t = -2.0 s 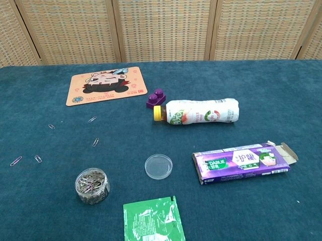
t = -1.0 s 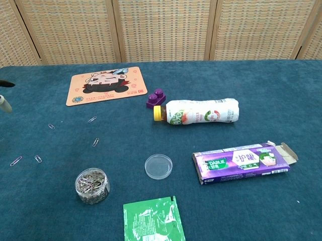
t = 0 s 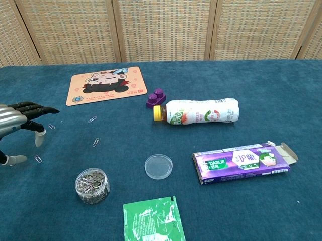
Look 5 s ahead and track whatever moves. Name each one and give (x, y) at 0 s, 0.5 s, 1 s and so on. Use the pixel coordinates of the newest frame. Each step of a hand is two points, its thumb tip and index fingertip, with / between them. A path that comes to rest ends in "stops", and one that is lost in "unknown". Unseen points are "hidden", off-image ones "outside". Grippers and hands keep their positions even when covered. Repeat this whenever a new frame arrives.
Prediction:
small silver paper clip: (38, 159) (38, 159) (39, 158) (40, 158) (37, 155) (48, 144) (70, 167) (81, 174) (86, 180) stops
left robot hand: (26, 158)/(38, 146) (34, 160)/(42, 151) (38, 160)/(43, 155) (39, 160)/(43, 156) (38, 157)/(40, 155) (50, 146)/(51, 144) (72, 169)/(73, 167) (79, 173)/(85, 166) (64, 162)/(93, 133) (13, 153)/(37, 130) (0, 152)/(11, 147)

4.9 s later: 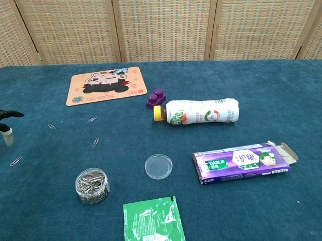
small silver paper clip: (16, 161) (16, 161) (16, 162) (16, 160) (17, 159) (17, 159) (17, 159) (17, 159) (16, 160) (15, 159) (23, 156)
left robot hand: (0, 153)/(10, 146) (2, 147)/(16, 151) (8, 152)/(21, 157) (5, 154)/(20, 148) (2, 156)/(15, 144) (3, 158)/(11, 147) (9, 160)/(16, 152) (12, 162)/(18, 156) (15, 161)/(19, 158) (15, 160)/(18, 158) (23, 158)/(25, 156)

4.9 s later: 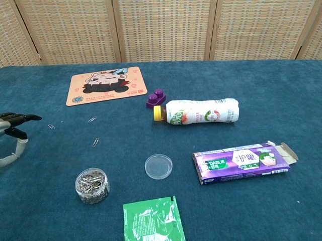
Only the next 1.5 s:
small silver paper clip: (16, 155) (52, 160) (78, 168) (87, 180)
left robot hand: (16, 157)/(18, 155) (52, 162)/(54, 160) (79, 170)/(81, 168) (73, 189)/(109, 148)

